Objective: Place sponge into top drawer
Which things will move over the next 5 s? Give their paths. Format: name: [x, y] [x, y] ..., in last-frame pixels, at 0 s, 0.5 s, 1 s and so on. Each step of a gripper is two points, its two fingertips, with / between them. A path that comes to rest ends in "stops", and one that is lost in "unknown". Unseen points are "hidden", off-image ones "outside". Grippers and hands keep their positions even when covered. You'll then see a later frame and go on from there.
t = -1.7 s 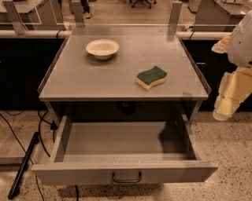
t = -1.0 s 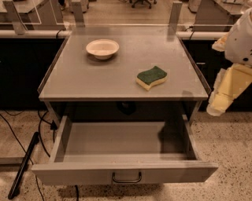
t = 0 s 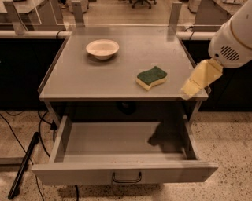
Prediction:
robot gripper with yellow fingers: [184, 96]/[213, 49] [180, 92]/[210, 48] [173, 87]/[204, 48] [165, 82]/[197, 48] [156, 78]/[189, 48] [153, 78]/[183, 49] [149, 78]/[178, 50] [146, 78]/[173, 51] [144, 78]/[170, 52] [142, 80]/[167, 54] [141, 83]/[166, 57]

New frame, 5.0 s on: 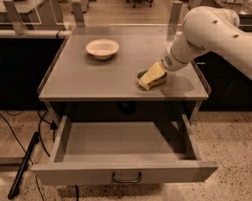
green and yellow sponge: [152, 78] [152, 78] [151, 78] [151, 78] [151, 79] [153, 76] [156, 73] [154, 73] [156, 78] [159, 85] [161, 90]
robot gripper with yellow fingers: [141, 83]/[166, 57] [137, 87]/[161, 60] [137, 88]/[158, 64] [138, 87]/[155, 68] [140, 86]/[152, 72] [144, 85]/[154, 69] [147, 83]/[156, 66] [146, 84]/[154, 66] [149, 91]/[155, 69] [154, 100]/[156, 74] [159, 108]/[155, 77]

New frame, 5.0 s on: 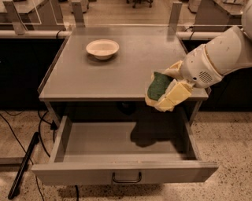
green and yellow sponge: [161, 90] [161, 98] [161, 106] [159, 116] [154, 126] [146, 133] [146, 134] [146, 135] [142, 138] [137, 141] [135, 143]
robot gripper with yellow fingers: [159, 108]/[155, 77] [159, 115]/[155, 85] [159, 122]/[155, 92] [157, 134]/[152, 103] [152, 143]/[146, 113] [144, 150]/[140, 120] [144, 151]/[140, 121] [144, 151]/[140, 122] [140, 153]/[136, 126] [135, 156]/[131, 130] [134, 157]/[130, 132]

